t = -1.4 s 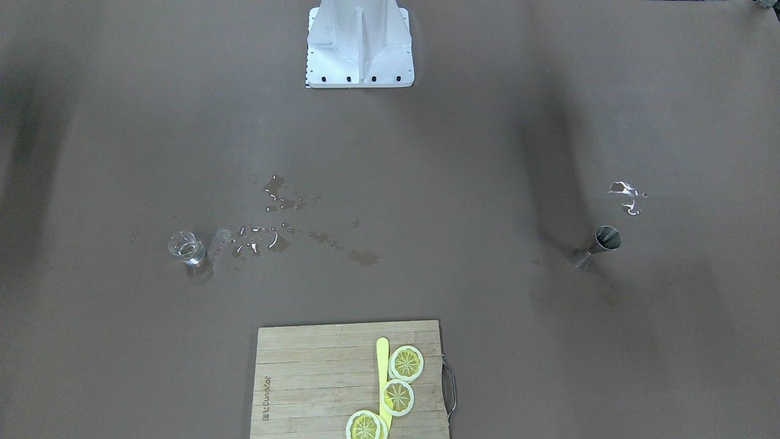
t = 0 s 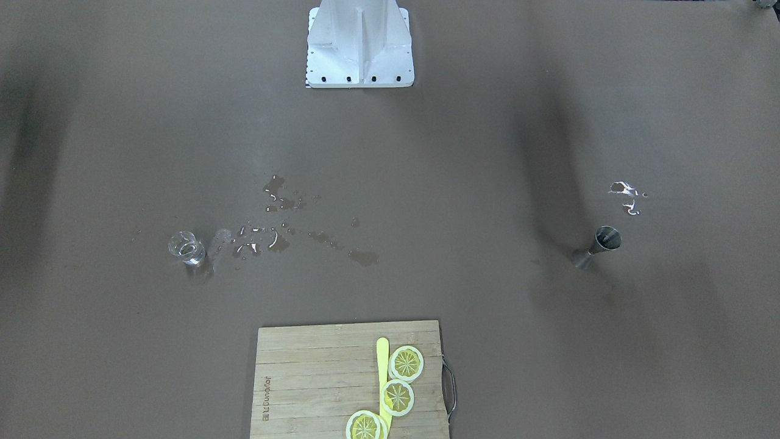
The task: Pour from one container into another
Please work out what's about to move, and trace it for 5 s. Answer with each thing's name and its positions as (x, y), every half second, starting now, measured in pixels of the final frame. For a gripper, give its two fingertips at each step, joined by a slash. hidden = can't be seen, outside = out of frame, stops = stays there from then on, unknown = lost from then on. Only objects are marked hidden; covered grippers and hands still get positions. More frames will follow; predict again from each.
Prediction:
robot's right gripper: outside outside outside outside outside outside outside outside (12, 224)/outside (30, 220)/outside (62, 201)/(18, 246)

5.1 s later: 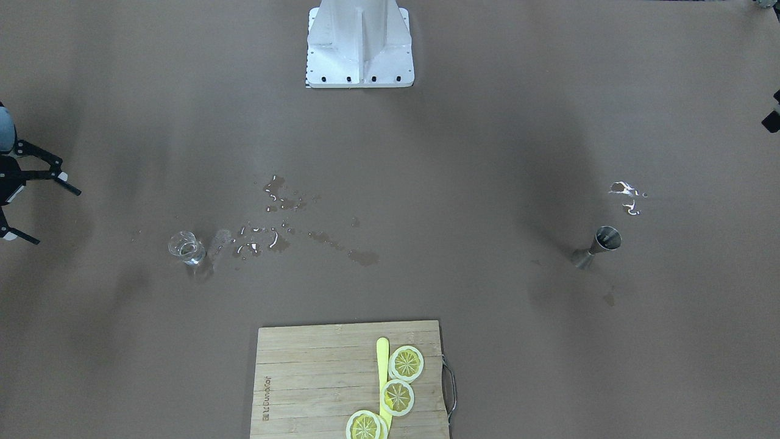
robot's left gripper: outside/(771, 129) (731, 150)/(689, 161) (653, 165)/(619, 176) (613, 137)/(580, 142) (605, 136)/(570, 137) (605, 149)/(568, 150) (608, 163)/(571, 167) (593, 176)/(556, 181) (599, 187)/(562, 193) (595, 203)/(559, 211) (600, 216)/(565, 225)
robot's right gripper: (77, 197)/(37, 241) (119, 194)/(90, 237) (125, 217)/(98, 262) (126, 206)/(104, 251) (115, 198)/(93, 243) (107, 199)/(83, 244) (126, 206)/(102, 248) (148, 209)/(127, 250) (162, 220)/(143, 261) (178, 220)/(161, 260) (186, 219)/(169, 259)

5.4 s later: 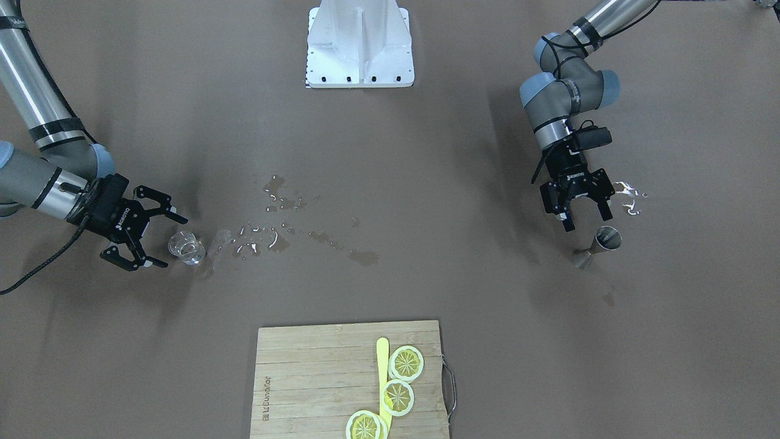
small clear glass cup: (188, 250) (188, 250) (188, 250) (188, 250) (188, 250) (188, 250) (188, 251) (188, 253) (186, 254) (184, 255) (171, 253)
robot's left gripper: (608, 221)/(573, 231) (608, 223)/(572, 233) (616, 222)/(579, 237) (614, 222)/(577, 235) (613, 222)/(577, 234) (614, 222)/(578, 234) (617, 224)/(579, 239) (617, 227)/(580, 243) (615, 244)/(579, 260) (617, 254)/(590, 267) (612, 262)/(603, 267)
robot's right gripper: (185, 225)/(167, 265) (191, 231)/(170, 271) (196, 232)/(175, 272) (199, 235)/(178, 273) (200, 238)/(178, 275) (202, 241)/(180, 276) (206, 244)/(186, 275) (206, 248)/(191, 272) (206, 249)/(193, 270) (202, 250)/(189, 272) (194, 251)/(180, 274)

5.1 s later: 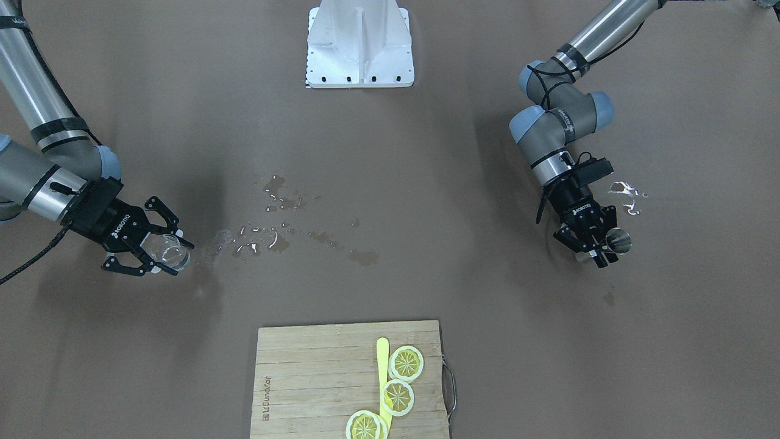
small clear glass cup: (167, 252) (175, 236) (184, 220) (192, 206) (201, 192) (205, 187) (206, 184) (206, 179) (204, 180) (205, 181) (217, 182)
steel double-cone jigger: (606, 246) (572, 260) (538, 273) (501, 276) (461, 270) (419, 258) (380, 236) (356, 208) (352, 183) (348, 160) (348, 165)
robot's left gripper: (614, 263)/(606, 267) (617, 270)/(607, 273) (551, 298)/(538, 298) (496, 301)/(484, 298) (460, 294)/(448, 289) (424, 285)/(414, 279) (382, 258)/(372, 252) (349, 231)/(340, 224) (337, 194)/(330, 187) (341, 185)/(334, 179) (342, 196)/(335, 190)
robot's right gripper: (191, 251)/(177, 274) (187, 241)/(174, 265) (206, 219)/(195, 244) (211, 206)/(201, 231) (219, 193)/(212, 216) (226, 190)/(220, 213) (224, 186)/(218, 210) (226, 181)/(221, 205) stops

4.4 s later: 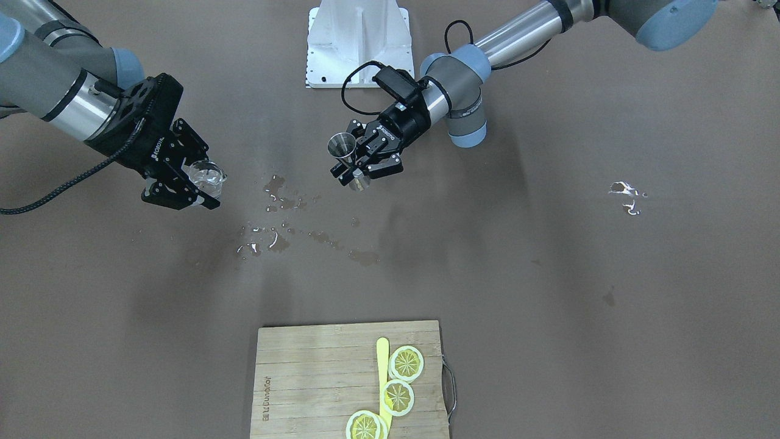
small clear glass cup: (204, 180) (216, 182) (228, 183) (241, 184) (261, 170) (279, 158) (288, 153) (297, 148) (305, 143) (310, 142) (315, 140)
steel double-cone jigger: (349, 160) (348, 164) (347, 169) (346, 173) (348, 175) stops
robot's left gripper: (340, 184)/(333, 177) (342, 195)/(335, 189) (341, 198)/(334, 192) (341, 198)/(334, 192) (344, 200)/(337, 194) stops
robot's right gripper: (224, 183)/(218, 207) (227, 181)/(221, 205) (234, 181)/(226, 206) (256, 189)/(248, 215) (275, 175)/(268, 201) (289, 167)/(283, 191) (295, 164)/(290, 188) (305, 154)/(300, 178) (312, 149)/(307, 173) (316, 147)/(311, 171) (318, 144)/(313, 169)

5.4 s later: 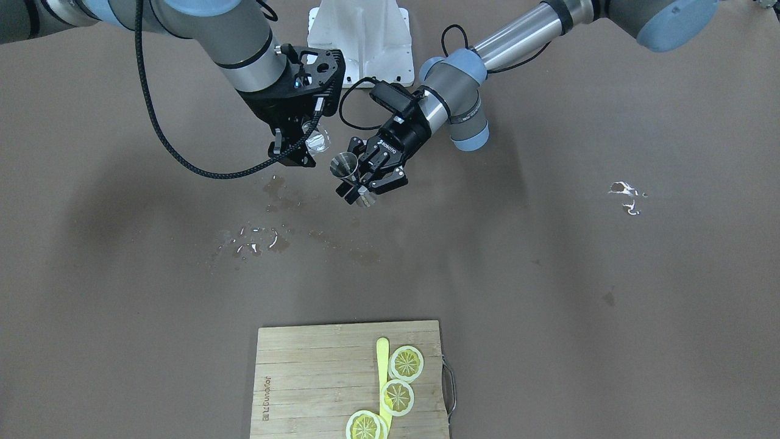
small clear glass cup: (316, 140) (319, 143) (325, 147) (331, 151) (330, 151) (328, 150) (327, 148) (326, 148) (325, 148) (331, 152) (333, 152)
robot's right gripper: (317, 142)/(312, 167) (317, 144)/(311, 168) (327, 153)/(321, 177) (330, 156)/(324, 181) (329, 156)/(323, 180) (326, 154)/(319, 179) (327, 152)/(320, 176) (327, 150)/(319, 175) (324, 150)/(316, 175) (331, 155)/(323, 179) (331, 153)/(322, 178)

